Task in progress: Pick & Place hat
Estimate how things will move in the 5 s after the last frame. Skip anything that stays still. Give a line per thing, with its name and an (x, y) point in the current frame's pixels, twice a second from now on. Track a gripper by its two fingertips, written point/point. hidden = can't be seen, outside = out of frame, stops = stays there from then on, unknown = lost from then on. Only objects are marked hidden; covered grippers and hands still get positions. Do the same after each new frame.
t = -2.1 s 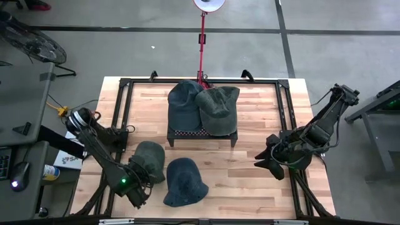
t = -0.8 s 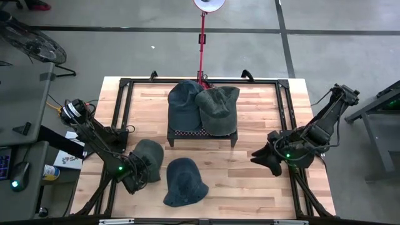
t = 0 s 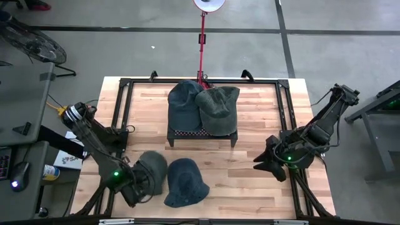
green cap: (150, 173) (159, 184) (181, 187) (209, 191) (225, 191) (224, 179) (225, 171) (222, 170) stops
robot's left gripper: (138, 179)/(138, 179) (145, 181)/(145, 181) (167, 184)/(167, 184) (200, 184)/(200, 184) (216, 187)/(216, 187) (219, 172)/(219, 172) (218, 165)/(218, 165) (216, 167)/(216, 167) (215, 168)/(215, 168) (215, 166)/(215, 166) (215, 164)/(215, 164)
robot's right gripper: (254, 168)/(254, 162) (256, 172)/(255, 165) (256, 174)/(254, 167) (253, 174)/(249, 165) (249, 170)/(246, 163) (249, 169)/(248, 165) (247, 167)/(246, 162) (252, 174)/(249, 169) (256, 180)/(252, 174) (244, 178)/(240, 169) (236, 177)/(232, 168)

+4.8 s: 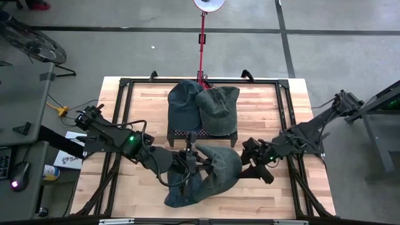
green cap: (219, 170) (219, 167) (221, 161) (222, 157) (223, 153) (224, 159) (226, 154) (237, 142) (248, 130) (255, 123) (256, 125)
robot's left gripper: (215, 166)/(215, 166) (215, 164)/(215, 164) (215, 164)/(215, 164) (216, 156)/(216, 161) (212, 151)/(213, 158) (209, 165)/(208, 172) (202, 151)/(202, 159) (200, 135)/(202, 141) (217, 138)/(219, 144) (232, 138)/(233, 144) (232, 136)/(234, 143)
robot's right gripper: (237, 178)/(233, 169) (236, 177)/(233, 170) (236, 176)/(235, 174) (235, 174)/(234, 174) (234, 173)/(234, 172) (241, 181)/(241, 181) (240, 175)/(240, 175) (243, 153)/(243, 153) (251, 147)/(251, 147) stops

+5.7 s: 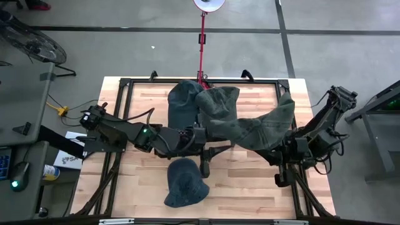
green cap: (259, 127) (258, 128) (251, 125) (247, 123) (242, 129) (234, 141) (231, 143) (229, 144) stops
robot's left gripper: (231, 140)/(232, 147) (232, 137)/(233, 145) (233, 141)/(234, 143) (233, 142)/(233, 143) (223, 150)/(223, 151) (207, 157)/(207, 157) (203, 157)/(203, 158) stops
robot's right gripper: (256, 150)/(256, 150) (254, 151)/(254, 151) (249, 148)/(249, 148) (249, 149)/(249, 144) (252, 169)/(252, 159) (258, 168)/(257, 158) (260, 154)/(261, 143) (247, 153)/(245, 142) (241, 151)/(238, 140) (241, 154)/(238, 145) (240, 151)/(240, 150)

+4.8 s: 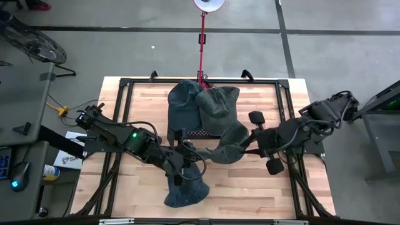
green cap: (229, 146) (228, 147) (229, 144) (234, 131) (233, 122) (227, 117) (222, 111) (220, 111) (219, 112) (218, 110) (217, 108)
robot's left gripper: (201, 158)/(201, 158) (201, 155)/(202, 158) (198, 146)/(198, 152) (185, 126)/(187, 132) (180, 116)/(182, 122) (178, 113)/(180, 119) stops
robot's right gripper: (241, 153)/(239, 148) (238, 151)/(238, 149) (241, 143)/(241, 142) (247, 124)/(247, 123) (233, 113)/(232, 112) (224, 107)/(223, 107) (229, 101)/(229, 100) (227, 104)/(226, 103) (223, 98)/(222, 97) (217, 91)/(217, 91) (216, 87)/(216, 86)

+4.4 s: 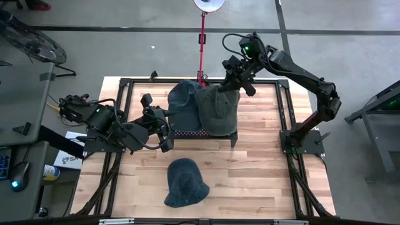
robot's left gripper: (179, 112)/(182, 118) (179, 112)/(182, 118) (179, 112)/(182, 118) (179, 112)/(182, 118) (177, 117)/(179, 122) (173, 137)/(175, 142) (165, 156)/(166, 160) (166, 169)/(167, 172) (169, 192)/(170, 196) (170, 193)/(172, 194) (171, 200)/(173, 202)
robot's right gripper: (218, 91)/(218, 91) (216, 87)/(216, 87) (217, 85)/(217, 84) (217, 87)/(216, 83) (226, 78)/(225, 71) (242, 89)/(241, 80) (238, 119)/(236, 110) (235, 151)/(233, 142) (237, 179)/(235, 168) (232, 203)/(230, 192) (236, 216)/(234, 204)

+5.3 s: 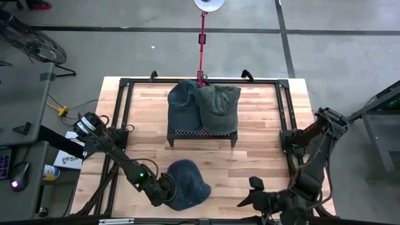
dark blue cap: (187, 186) (192, 186) (201, 177) (200, 153) (205, 132) (212, 125) (211, 123) (209, 123) (208, 146) (210, 165) (216, 168)
robot's left gripper: (172, 201)/(175, 203) (183, 208)/(183, 208) (198, 203)/(198, 203) (200, 164)/(200, 164) (208, 146)/(208, 146) (216, 139)/(216, 139) (216, 139)/(216, 139) (217, 143)/(217, 144) (190, 153)/(190, 162) (178, 164)/(178, 173) (183, 170)/(183, 178)
robot's right gripper: (241, 220)/(238, 208) (241, 216)/(239, 204) (233, 206)/(233, 195) (221, 193)/(222, 181) (207, 164)/(209, 154) (202, 153)/(205, 143) (200, 147)/(202, 143) (201, 148)/(201, 148) (210, 158)/(210, 158) (224, 182)/(224, 182) (239, 177)/(239, 177)

